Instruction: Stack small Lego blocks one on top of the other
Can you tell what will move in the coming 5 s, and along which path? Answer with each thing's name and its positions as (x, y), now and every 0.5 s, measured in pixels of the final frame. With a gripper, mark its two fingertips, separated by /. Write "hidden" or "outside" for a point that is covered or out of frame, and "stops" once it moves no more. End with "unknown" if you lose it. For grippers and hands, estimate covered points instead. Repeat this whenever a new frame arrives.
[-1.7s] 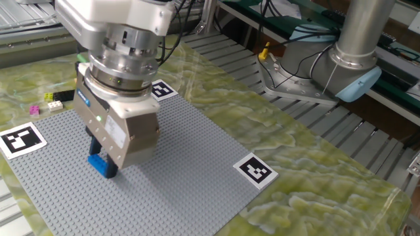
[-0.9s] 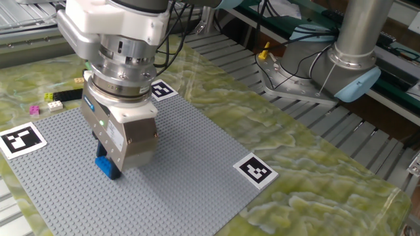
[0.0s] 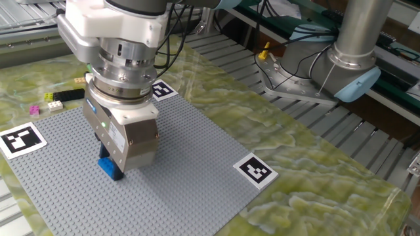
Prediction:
blue Lego brick: (109, 167) (108, 168) (108, 168) (108, 169) (108, 169) (108, 169) (108, 169) (108, 169) (108, 169) (122, 164) (125, 160)
gray Lego baseplate with markers: (140, 157) (140, 157) (140, 157) (140, 157) (140, 157) (140, 157) (140, 157) (140, 157) (140, 157) (148, 156) (152, 155)
robot gripper: (104, 161)/(117, 178) (103, 161)/(117, 179) (103, 162)/(117, 179) (103, 162)/(117, 180) (103, 163)/(117, 180) (103, 163)/(117, 180) (103, 163)/(117, 180) (103, 163)/(117, 180) (103, 163)/(117, 180) (115, 158)/(131, 174) (117, 154)/(134, 169)

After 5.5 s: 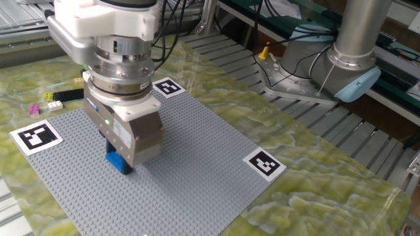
blue Lego brick: (117, 162) (112, 166) (112, 168) (111, 169) (111, 170) (112, 168) (117, 164) (108, 165) (109, 168) stops
robot gripper: (111, 155)/(126, 172) (107, 159)/(121, 177) (106, 161)/(120, 180) (106, 162)/(120, 180) (106, 163)/(119, 181) (107, 161)/(121, 179) (110, 157)/(126, 174) (102, 158)/(117, 176) (103, 161)/(118, 179) stops

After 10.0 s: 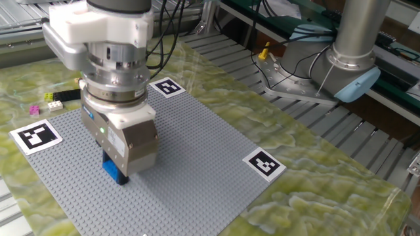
blue Lego brick: (113, 171) (110, 168) (108, 165) (108, 165) (109, 166) (110, 167) (111, 168) (112, 168) (114, 165) (109, 167) (99, 171)
robot gripper: (107, 164)/(122, 182) (104, 161)/(119, 179) (102, 158)/(117, 176) (102, 158)/(117, 176) (103, 159)/(118, 177) (104, 160)/(119, 178) (105, 161)/(120, 179) (106, 161)/(121, 180) (108, 159)/(123, 176) (103, 160)/(118, 179) (94, 164)/(109, 182)

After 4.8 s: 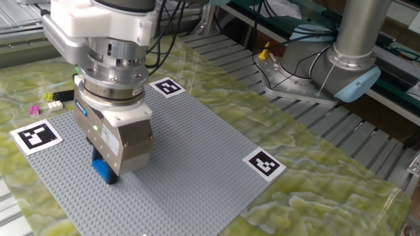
blue Lego brick: (102, 170) (95, 172) (86, 177) (88, 179) (89, 181) (90, 182) (91, 181) (93, 179) (94, 179) (95, 180) (97, 172)
robot gripper: (96, 163)/(112, 182) (90, 165)/(104, 184) (81, 170)/(95, 189) (83, 172)/(97, 191) (84, 174)/(99, 193) (85, 174)/(99, 193) (86, 174)/(100, 193) (88, 172)/(102, 192) (88, 172)/(103, 191) (89, 173)/(104, 193) (91, 165)/(107, 184)

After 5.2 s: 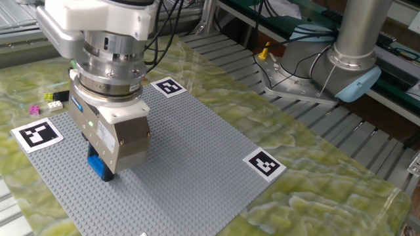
blue Lego brick: (98, 167) (94, 170) (94, 171) (95, 172) (95, 173) (95, 175) stops
robot gripper: (93, 160)/(108, 178) (89, 163)/(103, 182) (89, 164)/(103, 183) (90, 165)/(104, 184) (90, 166)/(104, 185) (89, 167)/(104, 187) (89, 169)/(103, 188) stops

